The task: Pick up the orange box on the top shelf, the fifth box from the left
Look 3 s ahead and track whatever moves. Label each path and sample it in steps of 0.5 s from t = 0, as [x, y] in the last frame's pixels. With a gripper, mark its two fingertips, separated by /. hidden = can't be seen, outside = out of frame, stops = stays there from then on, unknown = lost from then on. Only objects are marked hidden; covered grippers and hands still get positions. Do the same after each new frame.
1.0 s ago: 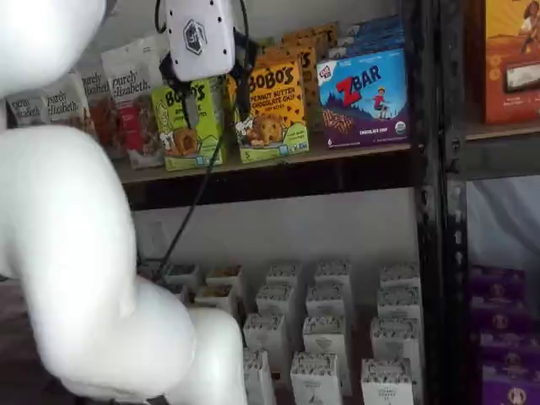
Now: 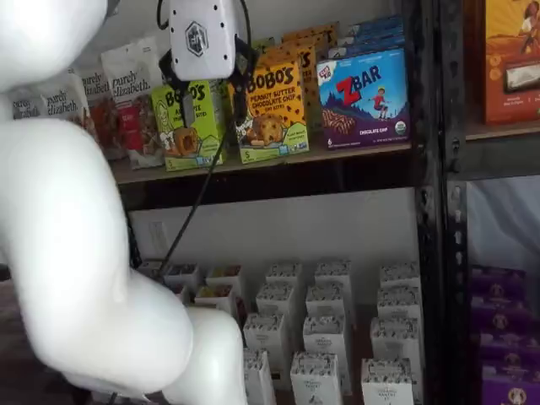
gripper: [194, 122]/[241, 121] [199, 123]/[245, 122] [208, 117]/[253, 113] [216, 103]/[260, 97] [220, 90]/[263, 83] [224, 80]/[266, 72] [230, 71]/[271, 62]

